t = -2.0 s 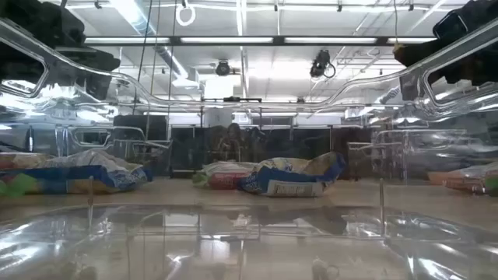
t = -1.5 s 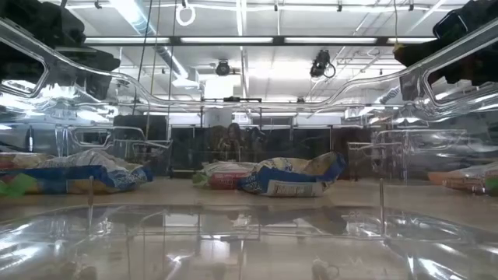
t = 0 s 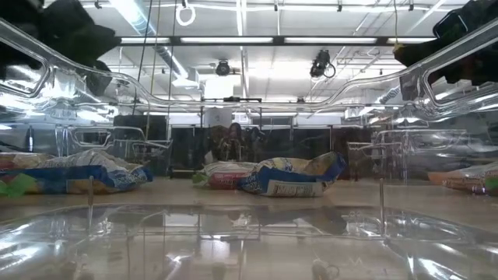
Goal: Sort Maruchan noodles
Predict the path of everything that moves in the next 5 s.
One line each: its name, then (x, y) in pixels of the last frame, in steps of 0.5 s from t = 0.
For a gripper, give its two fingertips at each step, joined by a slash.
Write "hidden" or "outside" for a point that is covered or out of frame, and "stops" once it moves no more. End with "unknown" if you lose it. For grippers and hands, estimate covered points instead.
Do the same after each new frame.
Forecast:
blue soy sauce ramen packet: (292, 176) (292, 176) (292, 176) (292, 176) (292, 176) (297, 176) (304, 176) (311, 177) (321, 177) (321, 176) (263, 58)
left gripper: (121, 40)/(117, 34) (177, 29)/(175, 20) (237, 33)/(237, 26) (239, 125)/(259, 118) (237, 177)/(260, 161) (244, 187)/(263, 169) (254, 189)/(269, 171) (263, 191)/(274, 173) (280, 191)/(288, 173) (272, 185)/(279, 174) (250, 31)/(259, 29)
right gripper: (393, 51)/(395, 55) (391, 53)/(393, 57) (392, 30)/(390, 37) (382, 18)/(379, 26) (383, 12)/(376, 28) (382, 13)/(375, 30) (380, 15)/(373, 32) (377, 17)/(371, 34) (377, 17)/(371, 34) (377, 19)/(370, 35) (378, 10)/(369, 26)

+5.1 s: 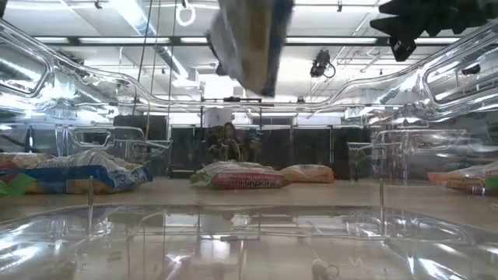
blue soy sauce ramen packet: (251, 35) (147, 39) (72, 108) (61, 110) (58, 115) stops
left gripper: (245, 0)/(255, 0) outside (85, 23)/(73, 16) (66, 19)/(54, 16) outside (109, 86)/(132, 85) (113, 153)/(140, 159) (108, 170)/(135, 168) (121, 147)/(143, 145) (134, 123)/(151, 123) (115, 151)/(136, 154)
right gripper: (378, 9)/(369, 24) outside outside outside outside outside outside (375, 0)/(365, 5) (376, 2)/(365, 14) (377, 4)/(366, 22) (377, 6)/(365, 25)

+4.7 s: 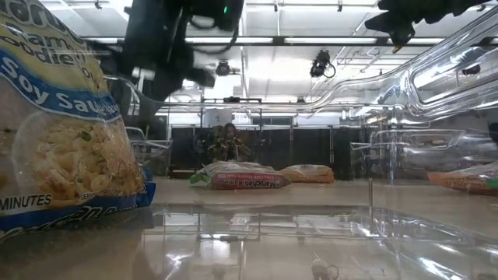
blue soy sauce ramen packet: (84, 173) (84, 173) (93, 171) (188, 67) hidden hidden hidden hidden hidden hidden (327, 8)
left gripper: (123, 123)/(145, 129) (109, 170)/(131, 171) (117, 171)/(128, 171) (167, 51)/(177, 48) outside outside outside outside outside outside outside

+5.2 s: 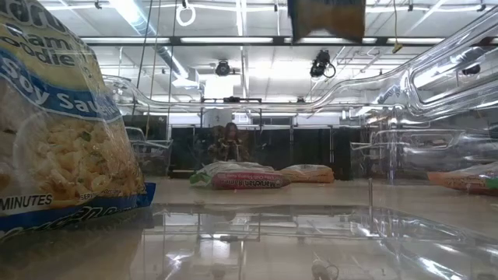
blue soy sauce ramen packet: (327, 8) (335, 33) (333, 43) hidden hidden hidden hidden hidden (130, 64) (107, 108) (105, 134)
left gripper: outside (310, 22)/(313, 16) (311, 24)/(315, 16) outside outside outside outside outside (189, 21)/(177, 14) (157, 42)/(142, 36) (131, 35)/(115, 28)

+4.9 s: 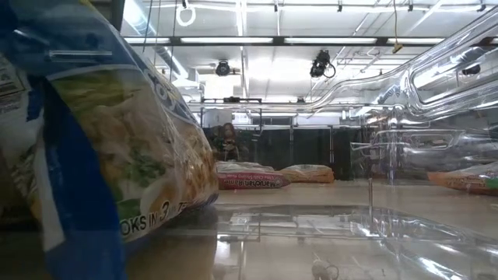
left gripper: (115, 37)/(93, 31) (194, 27)/(202, 18) (243, 68)/(259, 62) (250, 137)/(270, 135) (243, 171)/(261, 171) (232, 173)/(240, 173) (227, 170)/(233, 170) (230, 147)/(235, 146) (232, 124)/(237, 122) (217, 145)/(223, 144) (220, 164)/(229, 163)

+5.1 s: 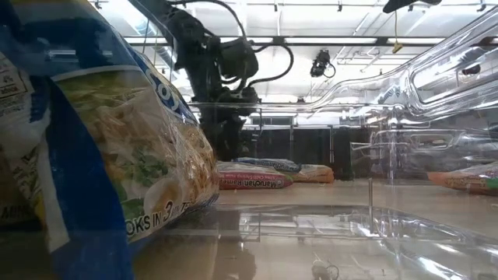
blue soy sauce ramen packet: (266, 166) (274, 171) (280, 172) (277, 109) (294, 34) (316, 19) (325, 14) hidden hidden hidden hidden
pink and green ramen packet: (244, 176) (246, 176) (256, 177) (264, 177) stops
left gripper: (223, 166)/(232, 165) (237, 173)/(249, 171) (251, 173)/(257, 171) (259, 101)/(264, 97) (271, 16)/(276, 9) (290, 3)/(296, 2) (294, 0)/(300, 0) outside outside outside outside

